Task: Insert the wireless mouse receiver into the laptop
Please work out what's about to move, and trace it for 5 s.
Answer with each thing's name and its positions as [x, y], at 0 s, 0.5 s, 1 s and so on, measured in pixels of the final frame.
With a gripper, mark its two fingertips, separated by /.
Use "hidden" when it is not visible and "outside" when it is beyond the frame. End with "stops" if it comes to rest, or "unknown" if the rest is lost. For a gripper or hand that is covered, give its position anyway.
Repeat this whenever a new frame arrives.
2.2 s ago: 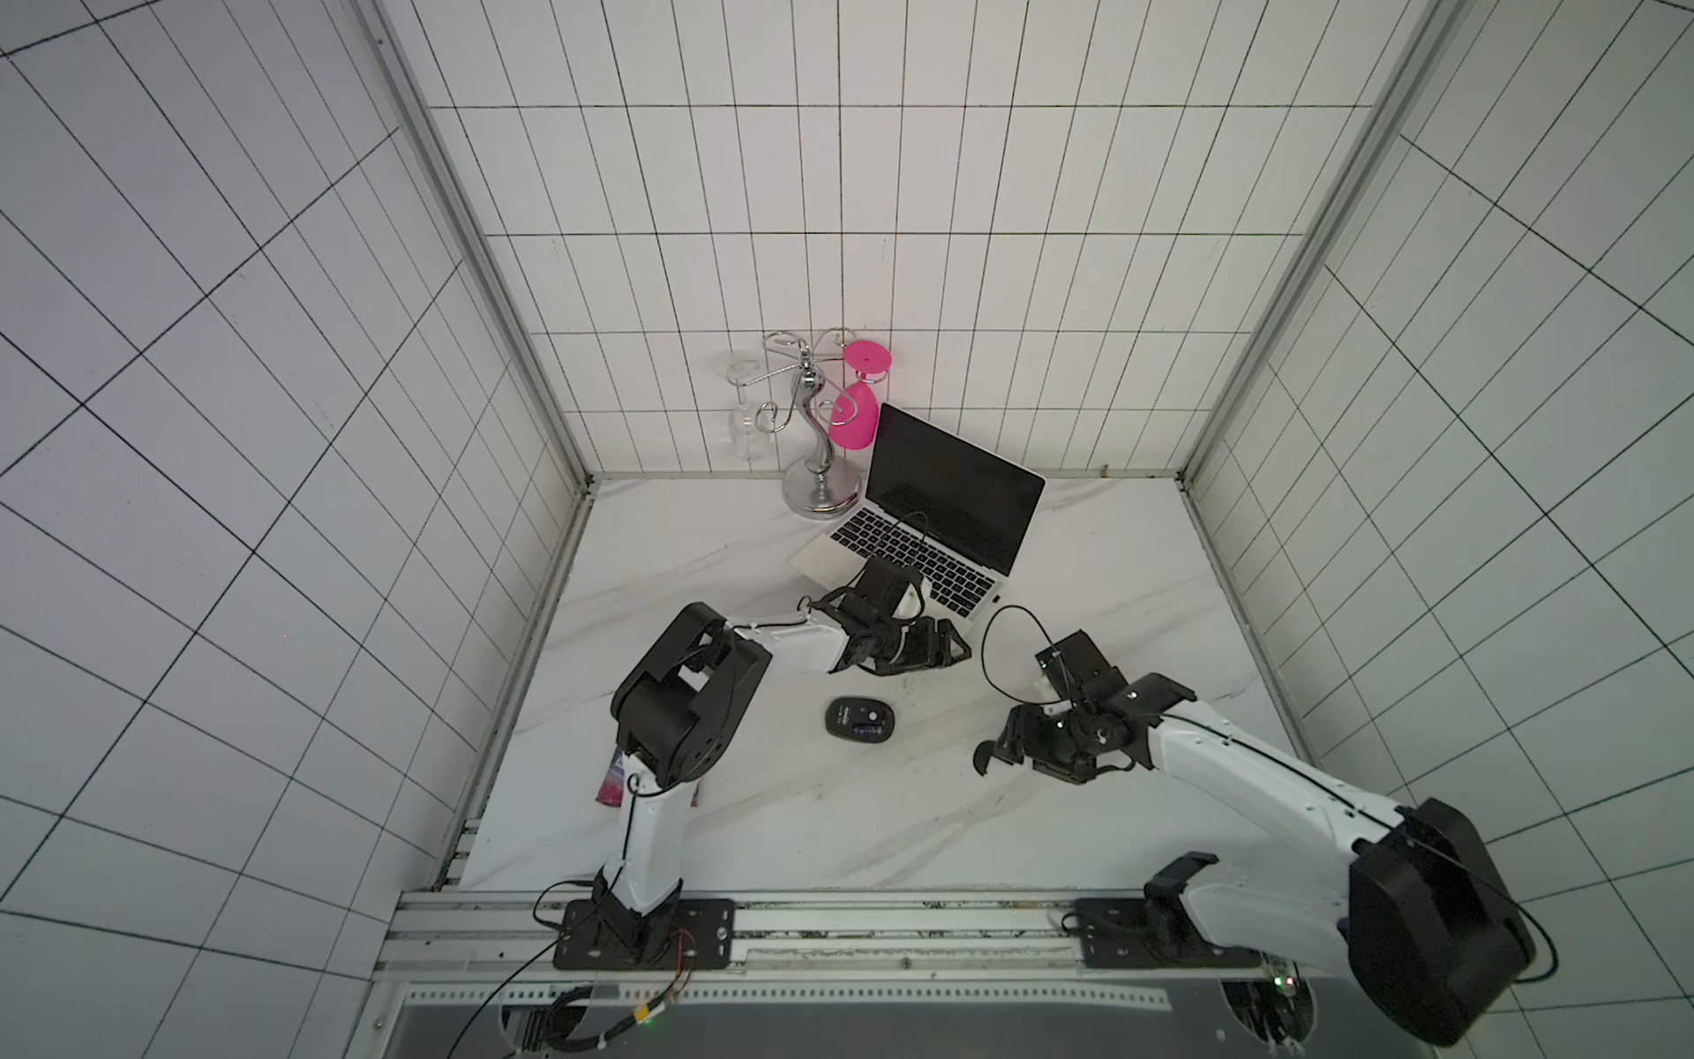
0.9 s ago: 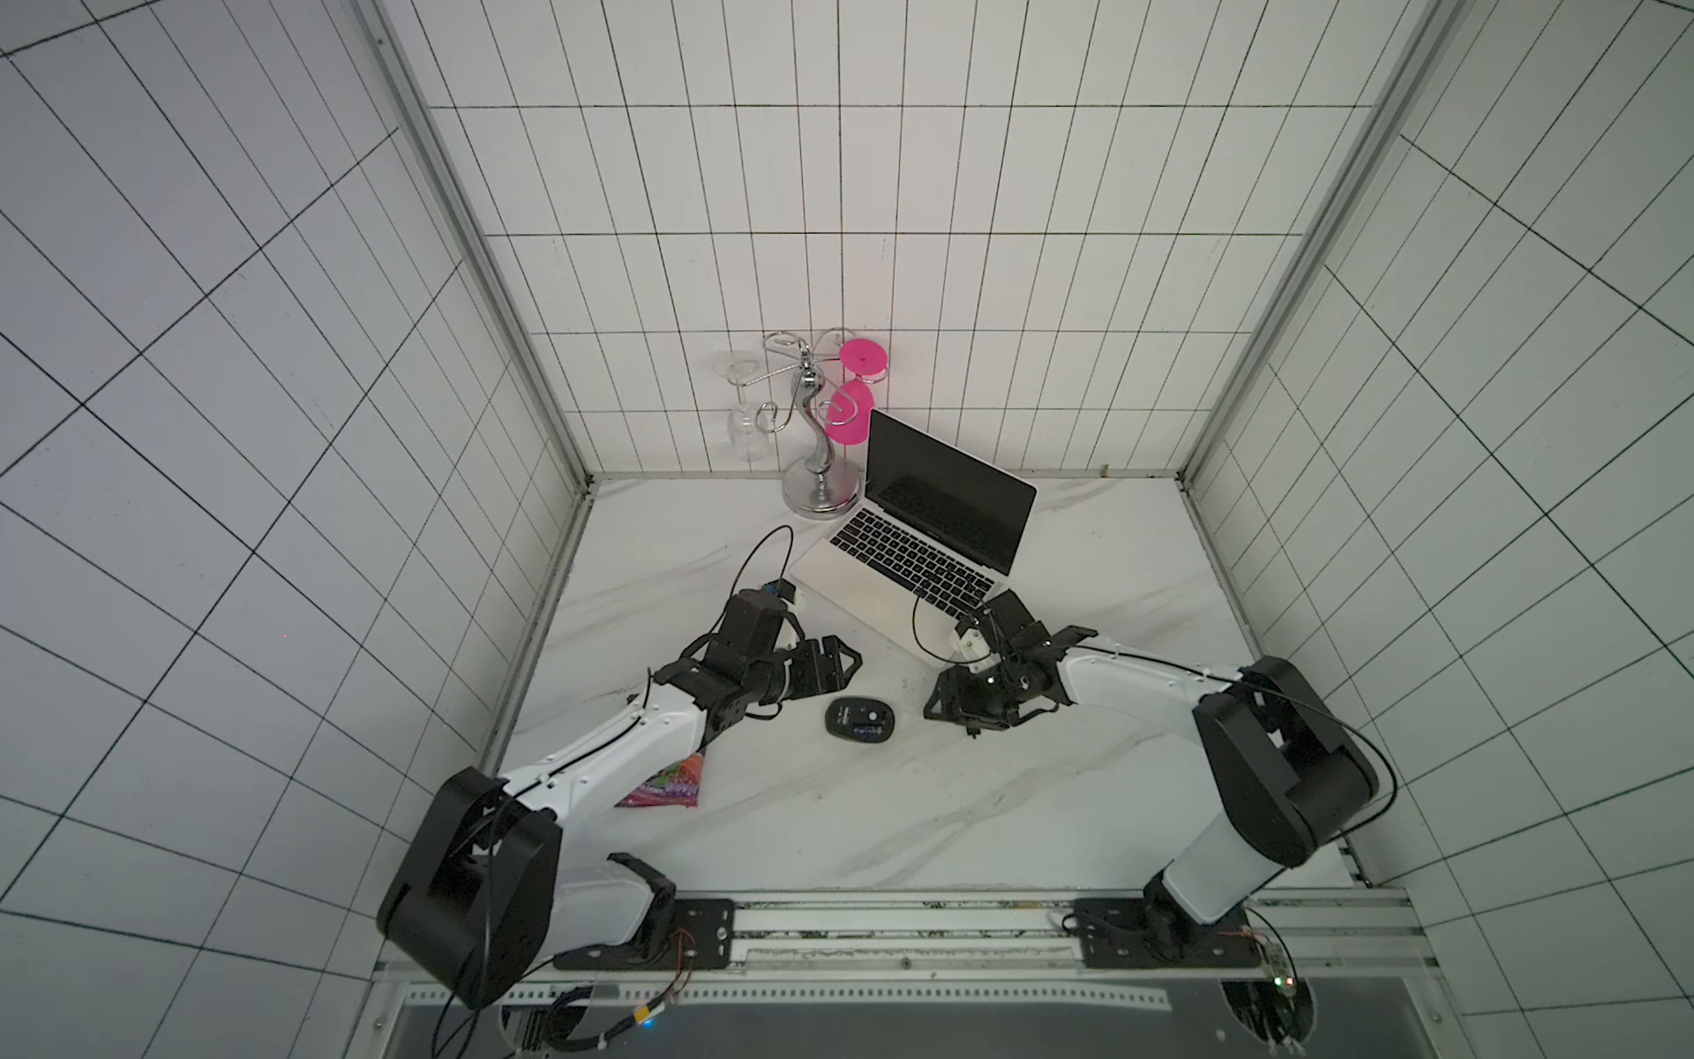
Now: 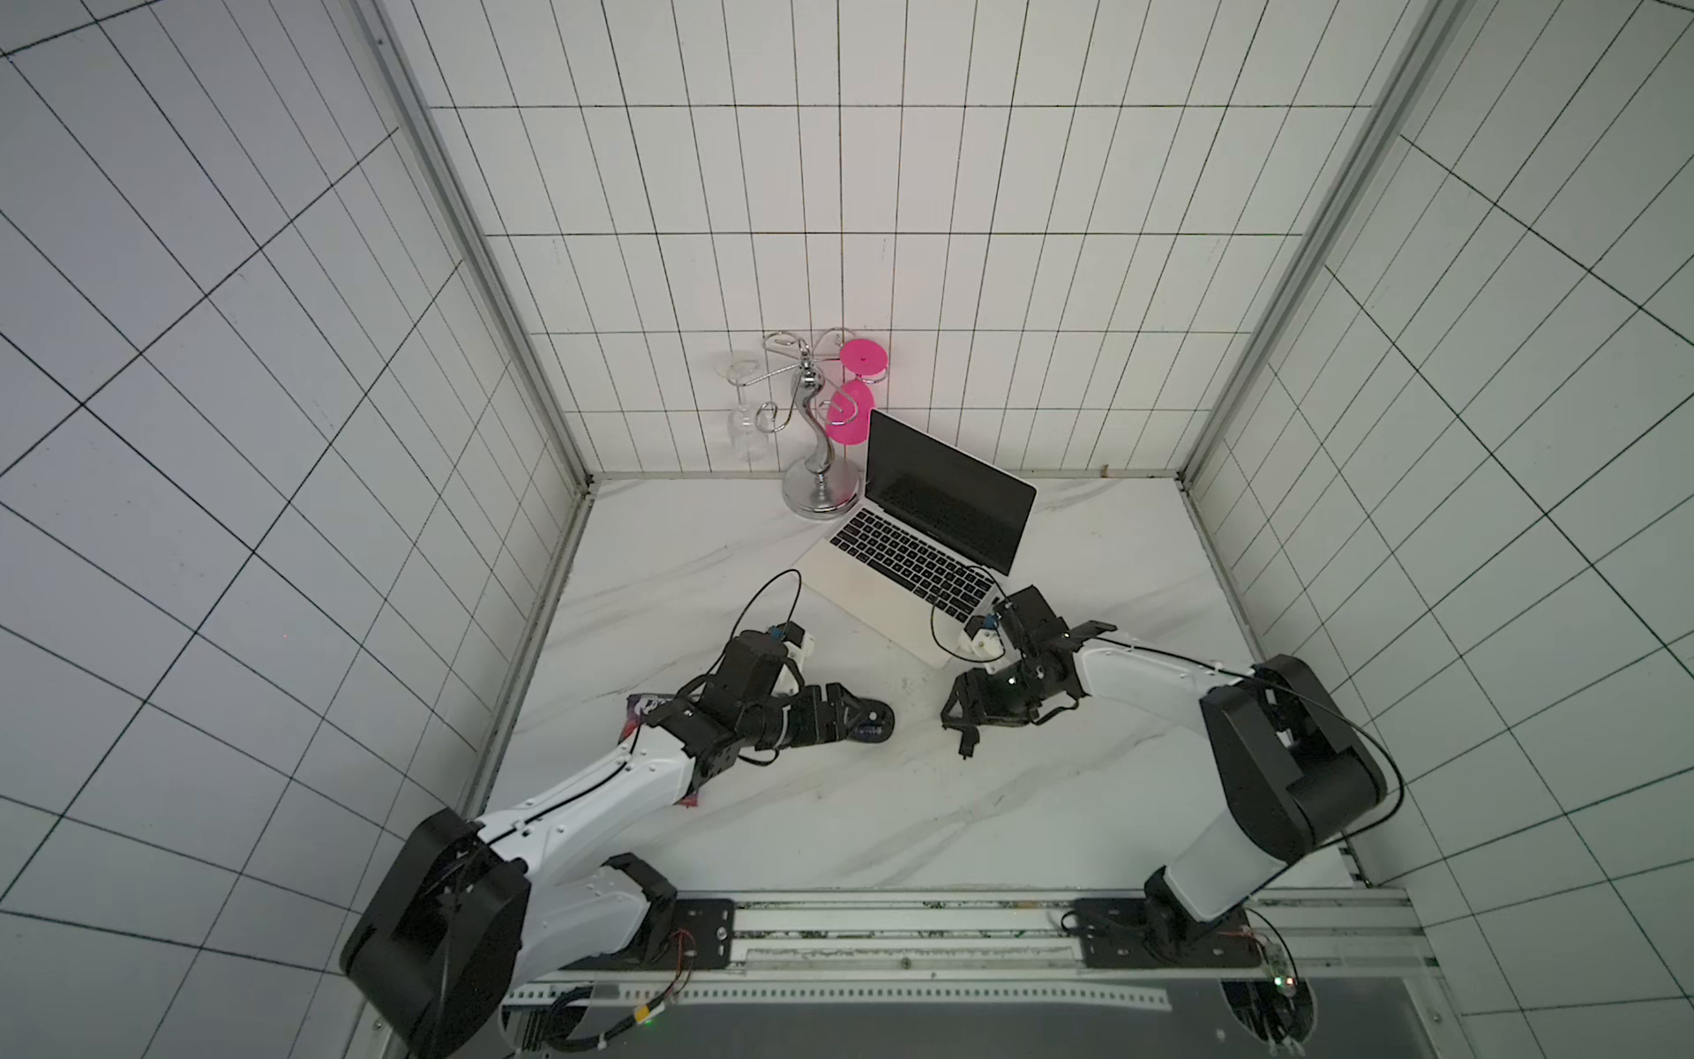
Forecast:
black mouse battery cover: [966, 736] [961, 755] [961, 756] [958, 757] [944, 760] [930, 766] [922, 767] [891, 712] [891, 671] [900, 655] [900, 654]
robot's left gripper: [822, 719]/[866, 711] [827, 729]/[866, 720] [833, 733]/[864, 725] [841, 743]/[867, 736] [859, 767]/[884, 762] [886, 775]/[905, 772] [899, 783]/[910, 781] [898, 750]/[899, 750] [866, 665]/[866, 665] [877, 674]/[877, 674] [878, 675]/[878, 675]
robot's right gripper: [942, 719]/[971, 721] [950, 733]/[984, 726] [941, 752]/[965, 737] [953, 748]/[969, 737] [944, 749]/[956, 744] [922, 763]/[937, 760] [916, 766]/[930, 764] [929, 721]/[964, 718] [948, 647]/[962, 654] [913, 658]/[913, 662] [900, 656]/[899, 658]

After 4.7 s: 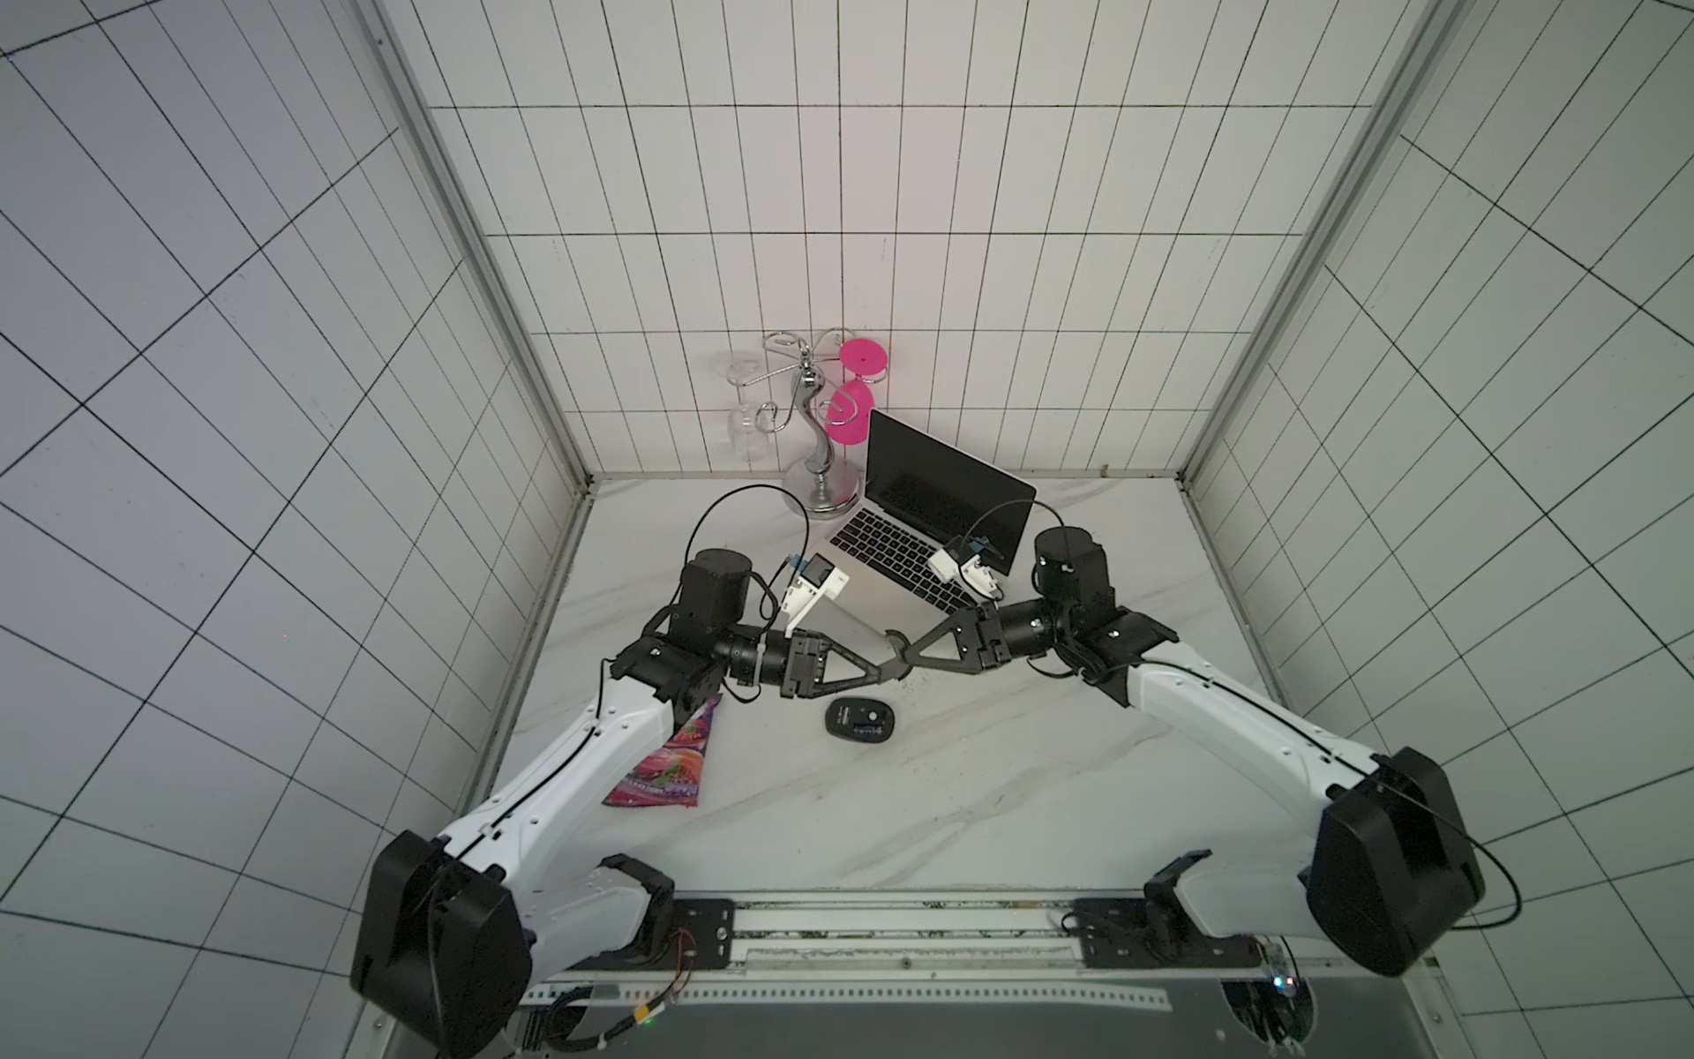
black wireless mouse: [860, 717] [860, 717] [860, 717] [860, 718] [863, 720] [883, 725] [918, 725] [926, 740] stops
black mouse battery cover: [900, 654] [903, 655] [953, 674] [958, 688] [961, 691] [991, 684] [995, 704] [971, 718] [959, 728] stops
robot's left gripper: [878, 674]/[878, 675] [876, 675]/[877, 676] [805, 658]/[848, 711] [814, 680]/[831, 744] [841, 700]/[851, 752] [856, 716]/[863, 751] [898, 717]/[913, 748] [903, 732]/[916, 766] stops
robot's right gripper: [905, 656]/[905, 658] [900, 657]/[899, 658] [955, 677]/[956, 678] [960, 689]/[962, 690] [963, 693]/[965, 693] [989, 687]/[991, 688] [995, 704]/[997, 705] [967, 717]/[969, 718] [954, 728]/[955, 729] stops

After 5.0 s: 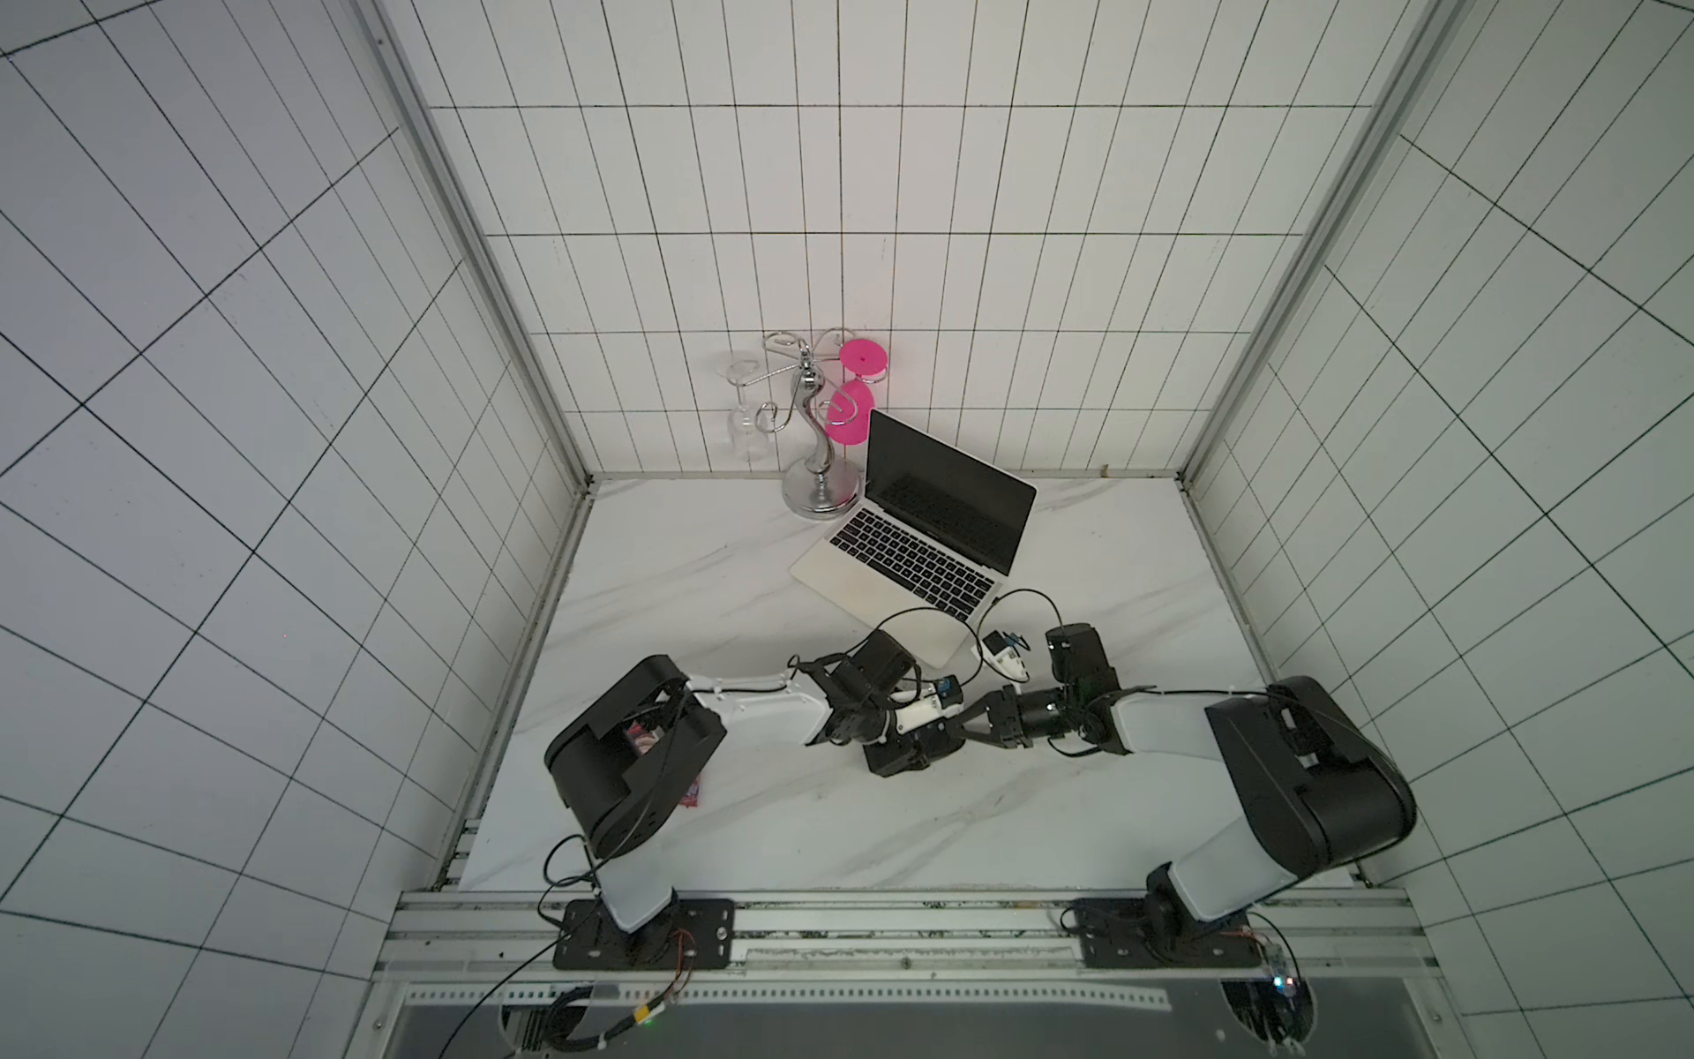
black wireless mouse: [934, 736] [937, 733] [940, 733] [940, 733] [940, 733] [940, 731] [942, 731] [940, 718] [944, 653] [945, 631] [948, 646]
black mouse battery cover: [956, 728] [958, 725] [958, 725] [958, 725] [958, 725] [958, 725] [961, 725] [958, 711] [956, 640] [956, 615] [956, 620]
robot's left gripper: [911, 730]/[923, 764] [913, 730]/[926, 762] [915, 730]/[927, 762] [916, 730]/[928, 762] [915, 730]/[928, 762] [916, 730]/[929, 762] [919, 729]/[932, 761] [917, 725]/[931, 756] [924, 631]/[939, 651] [939, 643]/[947, 661] [927, 646]/[940, 672]
robot's right gripper: [947, 728]/[949, 728] [952, 722]/[960, 725] [950, 720]/[969, 726] [949, 730]/[962, 734] [950, 730]/[963, 734] [945, 736]/[961, 740] [969, 716]/[976, 718] [962, 717]/[972, 720] [984, 635]/[1001, 641] [954, 627]/[957, 614] [940, 636]/[943, 628]

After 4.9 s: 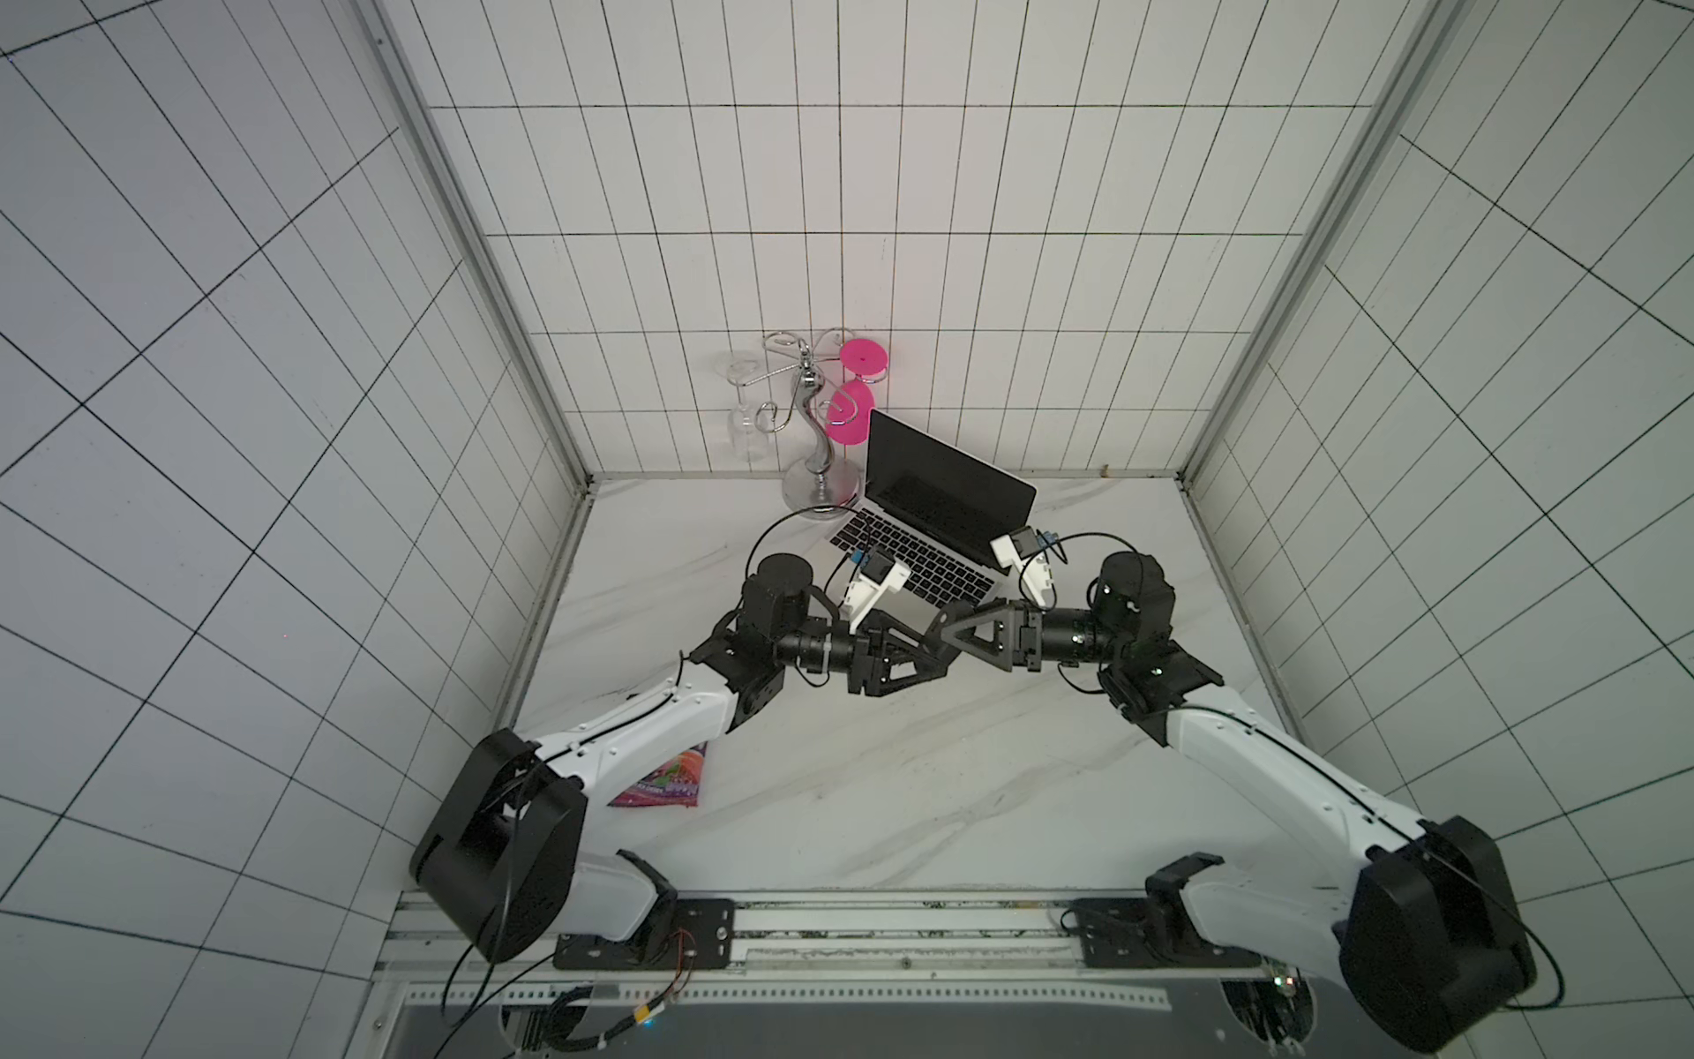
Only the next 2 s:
black wireless mouse: [945, 635] [961, 689] [963, 726] stops
robot's left gripper: [936, 649]/[944, 667] [768, 593]/[821, 602] [686, 618]/[746, 598] [612, 613]/[673, 588] [642, 607]/[702, 596]
robot's right gripper: [941, 632]/[941, 624] [945, 677]/[978, 667] [935, 744]/[976, 711] [1038, 636]/[1102, 641] [1114, 627]/[1178, 645]

